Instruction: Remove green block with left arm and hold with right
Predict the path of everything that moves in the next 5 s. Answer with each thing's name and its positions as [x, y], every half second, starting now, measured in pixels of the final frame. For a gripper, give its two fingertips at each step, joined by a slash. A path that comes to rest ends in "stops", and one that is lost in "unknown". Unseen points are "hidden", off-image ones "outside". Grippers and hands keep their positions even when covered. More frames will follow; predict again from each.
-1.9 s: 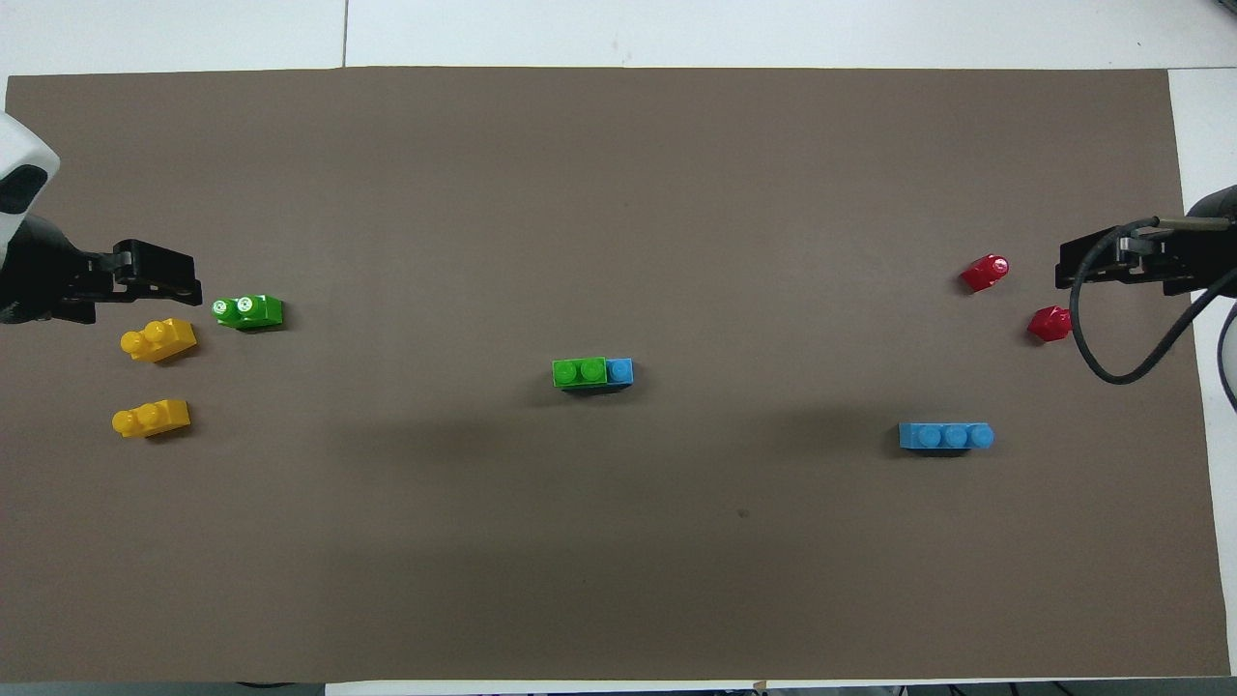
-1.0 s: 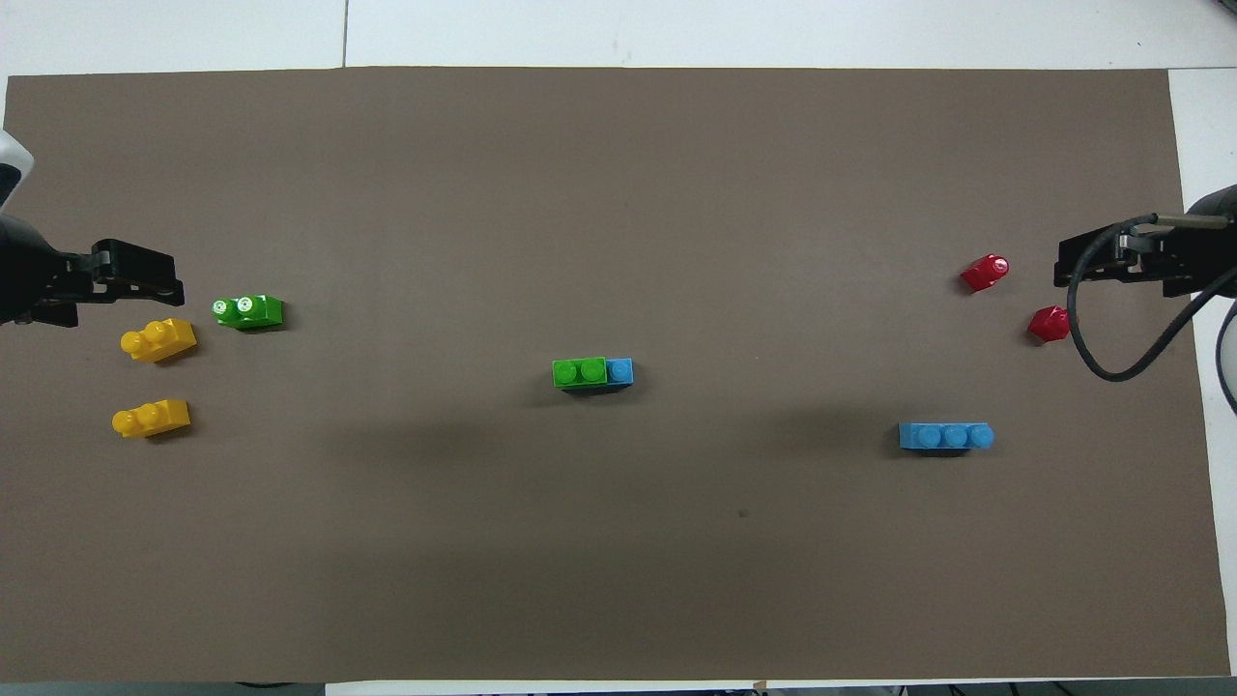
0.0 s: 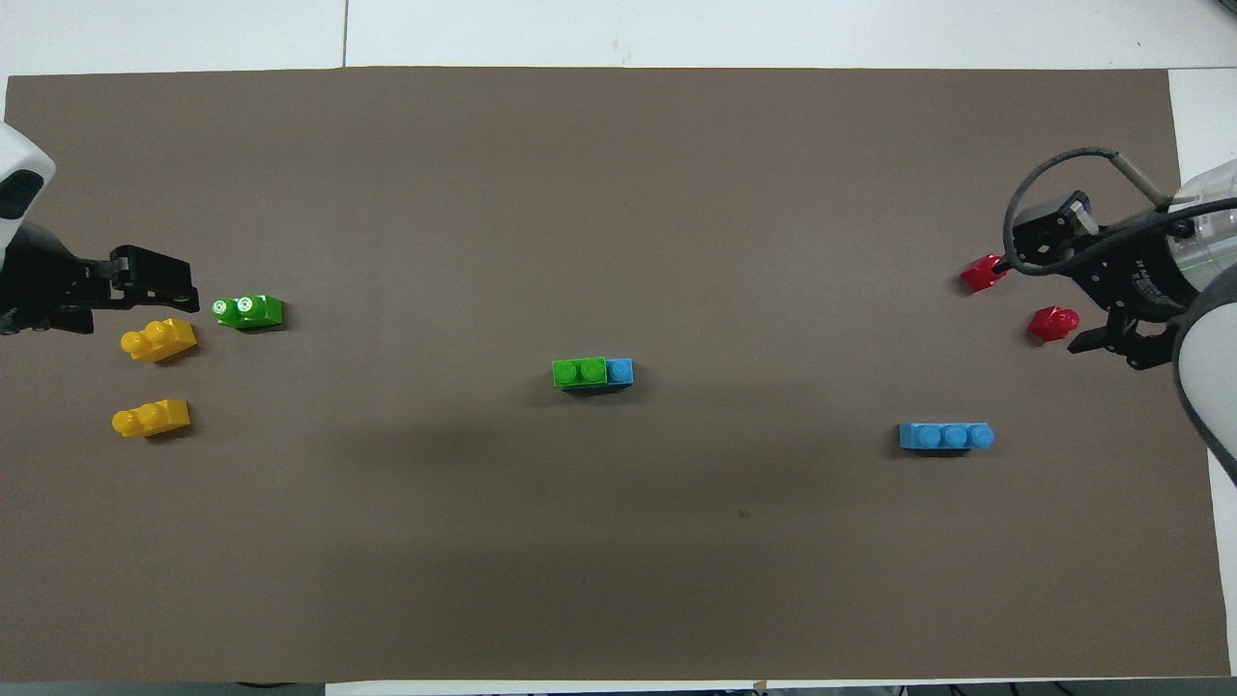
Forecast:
robot's left gripper: [188, 299]/[88, 320] [292, 314]/[203, 356] [410, 309]/[354, 380] [443, 277]/[431, 359] [505, 305]/[514, 383] [551, 315]/[569, 389] [565, 327]/[584, 396] [564, 326]/[584, 394] [565, 330]/[584, 397] [578, 342]/[596, 410] [577, 345]/[594, 412]
robot's right gripper: [1071, 339]/[1000, 267] [959, 370]/[915, 282] [839, 373]/[820, 286] [756, 379]/[751, 296] [711, 389]/[706, 310] [688, 400]/[681, 324] [667, 398]/[661, 325] [654, 400]/[648, 329] [637, 405]/[632, 335] [627, 407]/[622, 339] [625, 403]/[621, 341]

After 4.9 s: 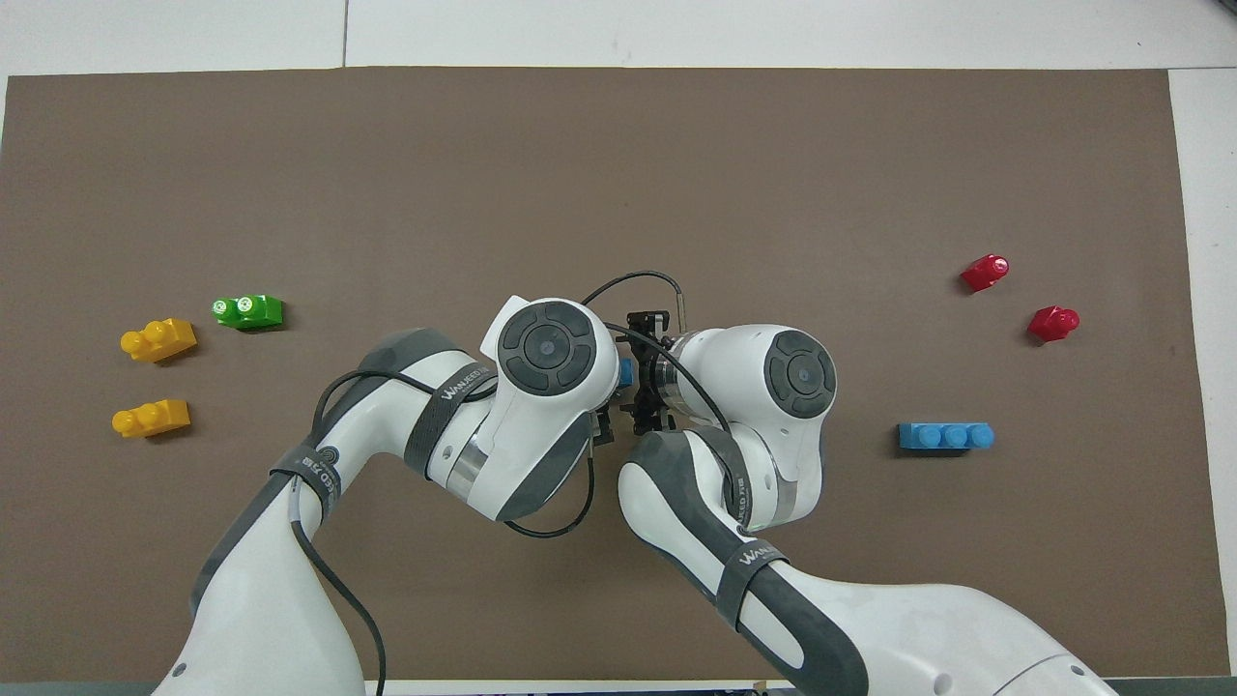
green block: hidden hidden hidden hidden hidden hidden [519, 368] [423, 383] [285, 384] [233, 395] [243, 405]
long blue block: [593, 373] [597, 375] [597, 375] [597, 375] [597, 375] [597, 375] [606, 364] [684, 300] [845, 283] [893, 317] [914, 343]
robot's left gripper: [579, 345]/[597, 412] [575, 345]/[592, 412] [572, 346]/[588, 414] [577, 355]/[587, 412] [578, 361]/[582, 388] [575, 362]/[578, 389] [518, 351]/[518, 380] [419, 364]/[408, 393] [282, 360]/[260, 383] [237, 386]/[209, 398] [248, 398]/[221, 403]
robot's right gripper: [627, 404]/[622, 339] [620, 385]/[618, 360] [620, 385]/[618, 360] [620, 384]/[618, 359] [619, 385]/[618, 360] [617, 386]/[615, 361] [618, 378]/[616, 352] [710, 308]/[705, 281] [882, 287]/[879, 259] [916, 332]/[913, 306] [935, 353]/[930, 328]

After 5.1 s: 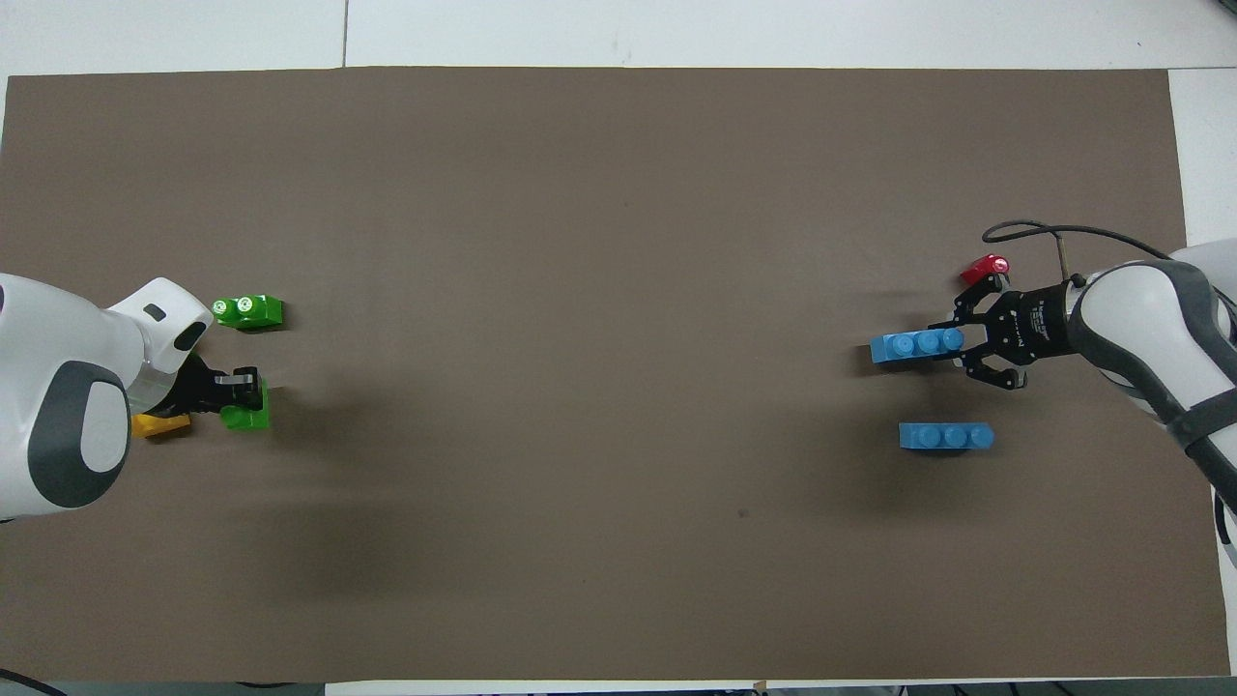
robot's left gripper: [253, 399]/[227, 403] [267, 408]/[242, 411] [274, 412]/[245, 416] [290, 406]/[222, 414] [252, 372]/[175, 380] [206, 355]/[120, 364] [135, 362]/[30, 370] [147, 349]/[42, 363] [178, 322]/[75, 335] [170, 307]/[63, 318] [196, 327]/[90, 334]
robot's right gripper: [936, 355]/[932, 330] [922, 357]/[918, 332] [922, 355]/[918, 330] [926, 357]/[922, 326] [946, 361]/[932, 290] [1028, 303]/[1003, 223] [1119, 277]/[1053, 211] [1169, 275]/[1076, 250] [1185, 279]/[1085, 271] [1175, 281]/[1073, 276] [1162, 280]/[1060, 277]

